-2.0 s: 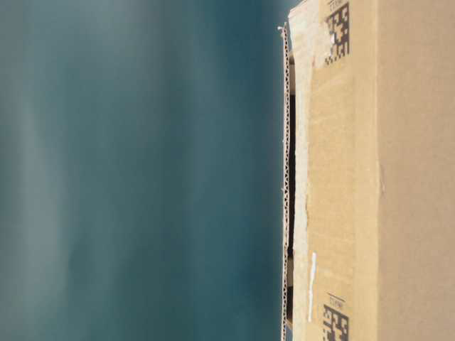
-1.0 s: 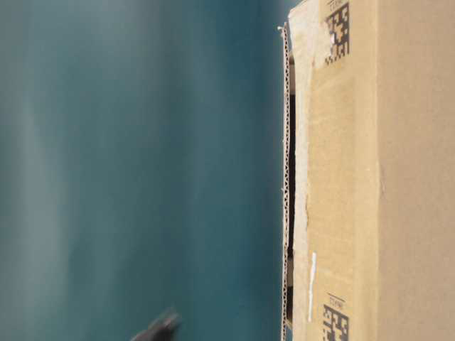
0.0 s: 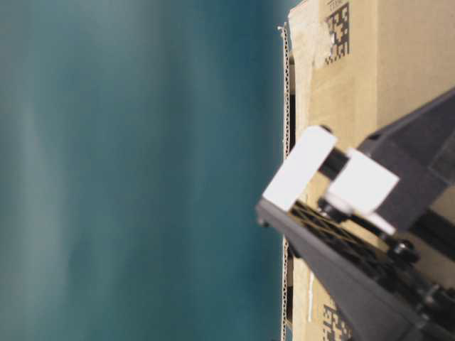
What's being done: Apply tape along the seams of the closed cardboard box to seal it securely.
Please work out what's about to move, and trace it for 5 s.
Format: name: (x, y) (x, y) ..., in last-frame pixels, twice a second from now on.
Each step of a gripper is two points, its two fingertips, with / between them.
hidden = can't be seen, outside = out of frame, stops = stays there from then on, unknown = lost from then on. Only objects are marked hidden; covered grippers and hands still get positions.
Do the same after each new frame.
strip of brown tape: hidden hidden hidden hidden (227, 17) (181, 121) (239, 153) (266, 168) (284, 179) stops
robot's left gripper: outside outside outside outside (128, 55)/(137, 57) (105, 156)/(111, 156) (175, 181)/(180, 182) (220, 213)/(225, 214) (239, 220)/(243, 222) stops
robot's right gripper: outside outside outside outside outside outside outside outside (139, 13)/(140, 15) (128, 97)/(135, 100) (147, 189)/(153, 178)

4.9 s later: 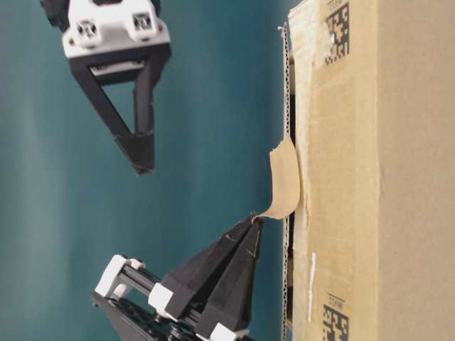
strip of brown tape: (284, 182) (284, 182) (289, 185) (295, 188) (297, 189) (295, 191) (297, 192) (296, 192) (292, 192) (289, 192) (295, 192)
robot's left gripper: (241, 222)/(246, 224) (242, 222)/(247, 224) (257, 221)/(262, 224) (264, 225)/(269, 227) (273, 231)/(279, 234) (233, 208)/(285, 239) (230, 221)/(279, 254) (200, 233)/(253, 262) (153, 238)/(200, 253) (211, 216)/(213, 216) (271, 204)/(273, 204)
robot's right gripper: (139, 186)/(147, 176) (225, 199)/(220, 186) (259, 201)/(250, 191) (287, 199)/(277, 188) (295, 193)/(285, 181) (295, 193)/(285, 181) (294, 193)/(284, 181) (293, 193)/(284, 181) (207, 187)/(206, 176) (226, 205)/(226, 203) (278, 214)/(277, 212)

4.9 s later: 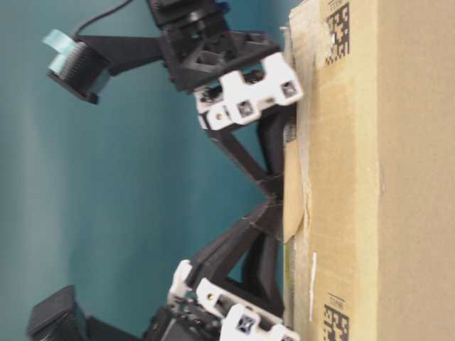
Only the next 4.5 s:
strip of brown tape: (292, 192) (306, 192) (306, 192) (306, 192) (311, 192) (319, 192) (312, 192) (308, 193) stops
robot's left gripper: (257, 205)/(259, 205) (301, 209)/(303, 209) (307, 254)/(309, 254) (290, 208)/(292, 208) (298, 204)/(300, 204) (332, 224)/(334, 224) (327, 278)/(330, 280) (176, 306)/(177, 308) outside outside
robot's right gripper: (267, 214)/(266, 212) (295, 208)/(293, 206) (303, 174)/(302, 172) (282, 202)/(281, 200) (291, 206)/(289, 204) (318, 189)/(316, 187) (313, 141)/(312, 140) (151, 103)/(152, 104) outside outside

